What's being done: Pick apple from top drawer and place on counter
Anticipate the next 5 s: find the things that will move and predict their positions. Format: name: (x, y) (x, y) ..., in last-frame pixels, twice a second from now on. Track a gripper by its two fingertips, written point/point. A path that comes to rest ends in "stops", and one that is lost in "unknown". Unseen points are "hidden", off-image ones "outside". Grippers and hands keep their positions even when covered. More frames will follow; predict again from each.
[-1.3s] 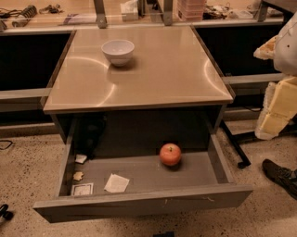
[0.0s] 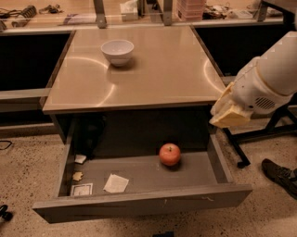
robot gripper: (212, 112)/(211, 122) (191, 131)/(190, 136) (181, 141)/(180, 146) (178, 147)/(178, 152) (179, 150)/(179, 154) (179, 146)/(179, 160) (181, 131)/(178, 174) (178, 131)/(173, 172) (174, 134)/(170, 172) (170, 137)/(167, 171) (168, 141)/(165, 167)

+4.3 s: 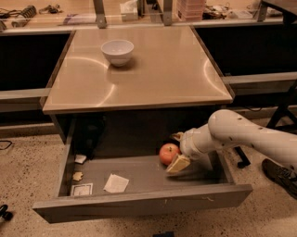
red apple: (170, 155) (171, 154) (171, 155) (170, 152) (166, 135) (162, 111) (158, 98) (154, 90) (152, 85) stops
robot gripper: (171, 136)/(168, 172) (169, 140)/(166, 168) (168, 142)/(166, 168) (165, 139)/(165, 167) (162, 121)/(162, 151) (159, 97)/(157, 128) (154, 84)/(152, 115) (150, 76)/(148, 107) (148, 72)/(146, 101) (148, 71)/(145, 97) (148, 71)/(145, 97)

